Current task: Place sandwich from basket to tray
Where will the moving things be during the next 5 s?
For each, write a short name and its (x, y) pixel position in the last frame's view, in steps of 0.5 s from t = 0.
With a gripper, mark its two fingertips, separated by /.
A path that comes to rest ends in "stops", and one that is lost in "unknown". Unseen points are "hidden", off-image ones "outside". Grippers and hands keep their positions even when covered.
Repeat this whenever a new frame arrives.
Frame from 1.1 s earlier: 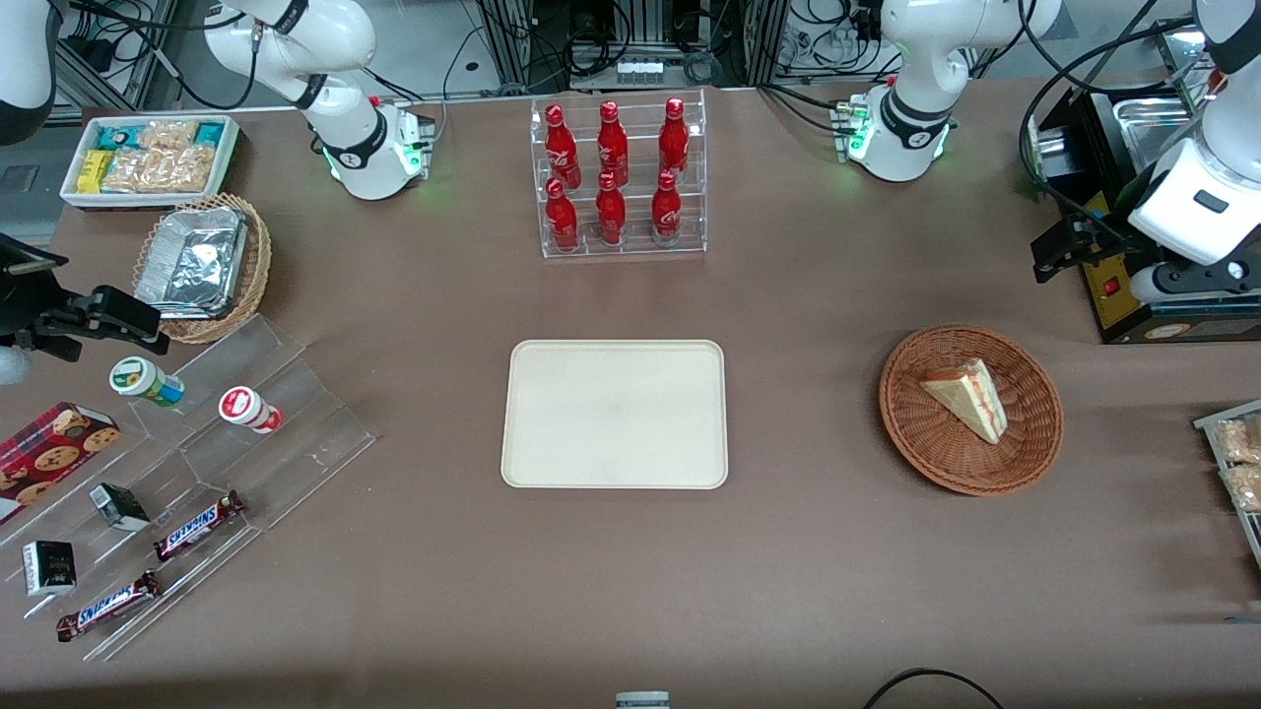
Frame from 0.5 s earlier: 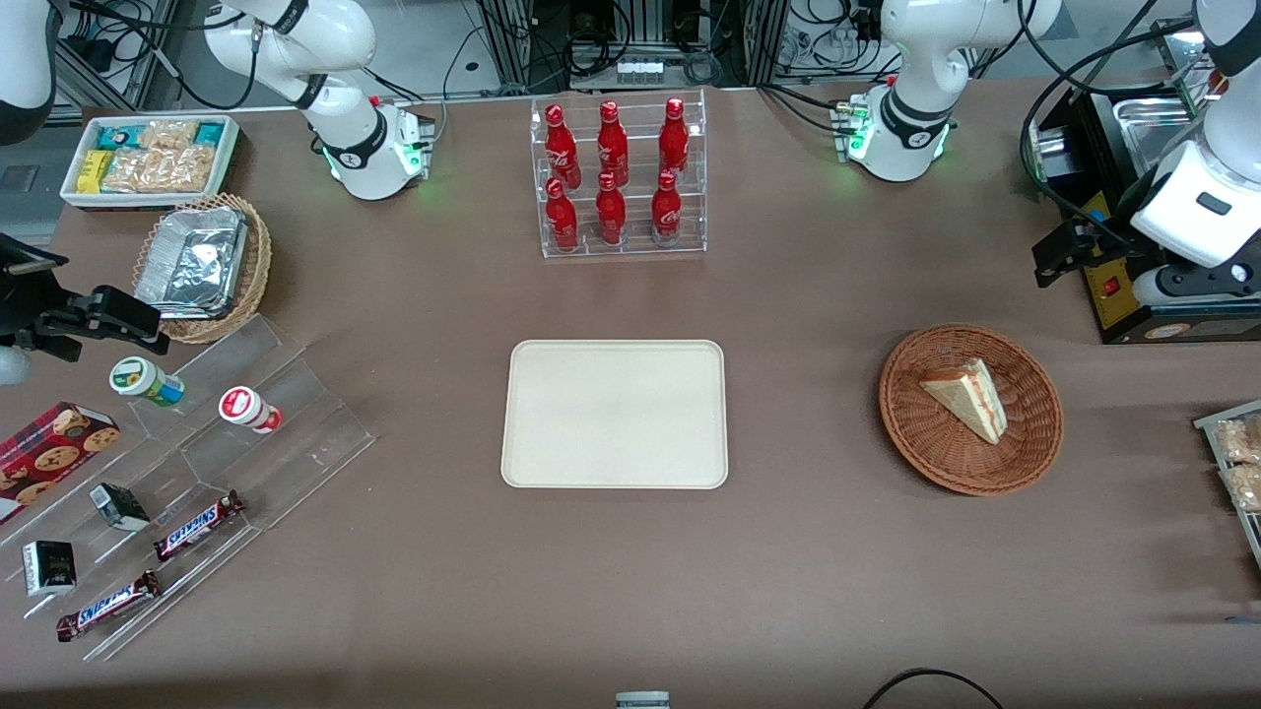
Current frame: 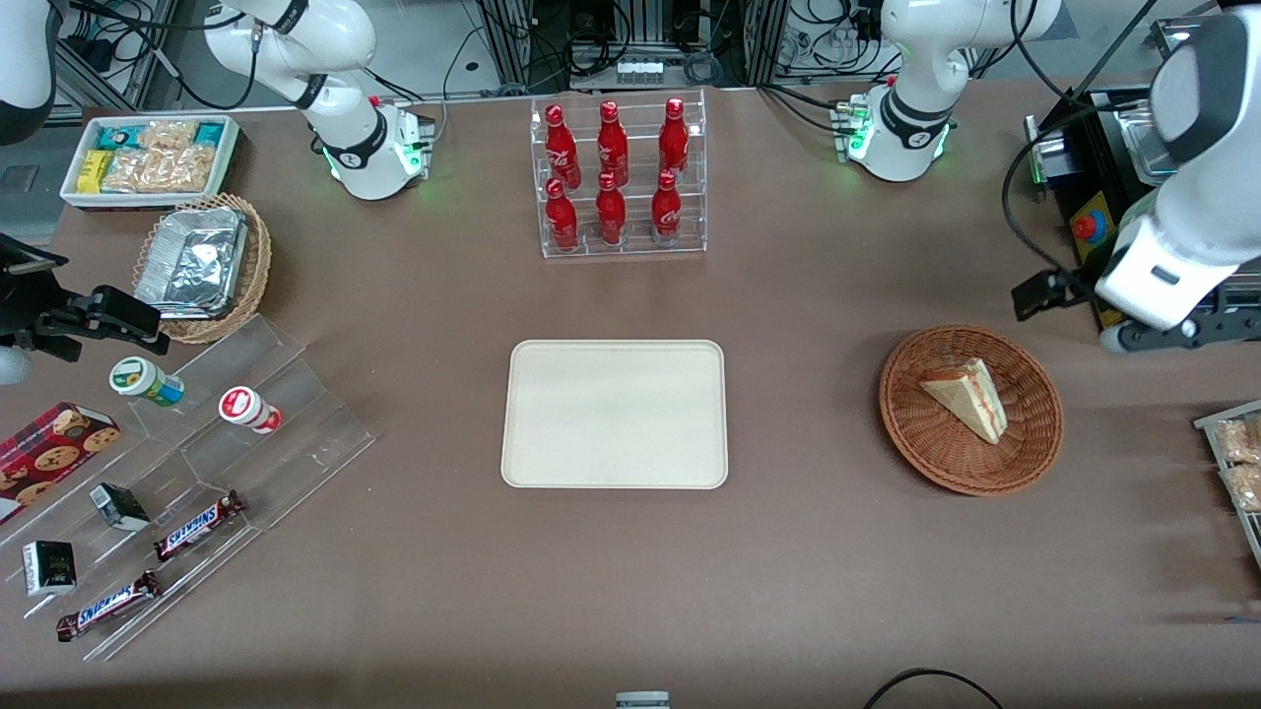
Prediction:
triangular sandwich: (969, 398) (969, 398) (969, 398) (969, 398) (969, 396) (962, 395) (921, 412) (829, 424) (735, 427) hidden hidden
gripper: (1021, 315)/(1094, 305) (1014, 362)/(1075, 342) (1014, 383)/(1060, 351) (991, 409)/(1026, 370) (958, 416)/(986, 379) (956, 394)/(973, 377) (937, 410)/(956, 395) (818, 421)/(841, 413) (711, 405)/(734, 404) (671, 410)/(694, 411) (650, 412)/(696, 414)

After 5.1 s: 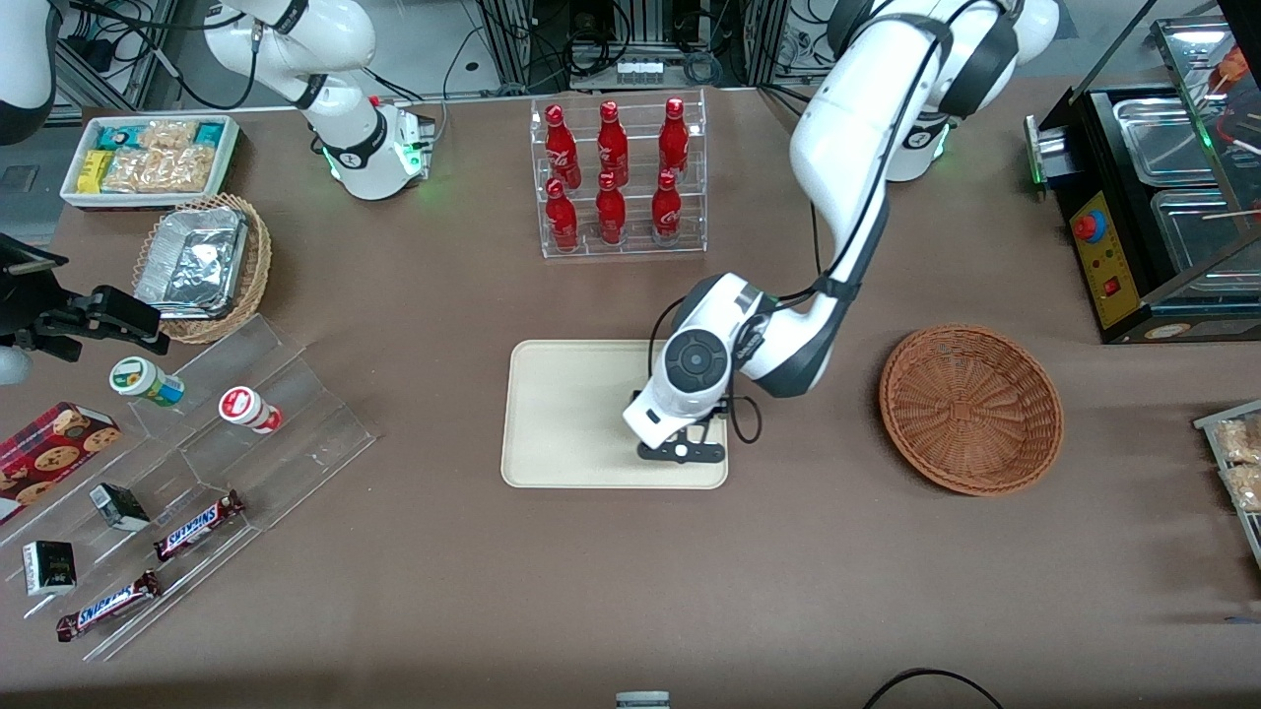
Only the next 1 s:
gripper: (651, 413)/(703, 415) (782, 430)/(843, 417) (920, 394)/(983, 374)

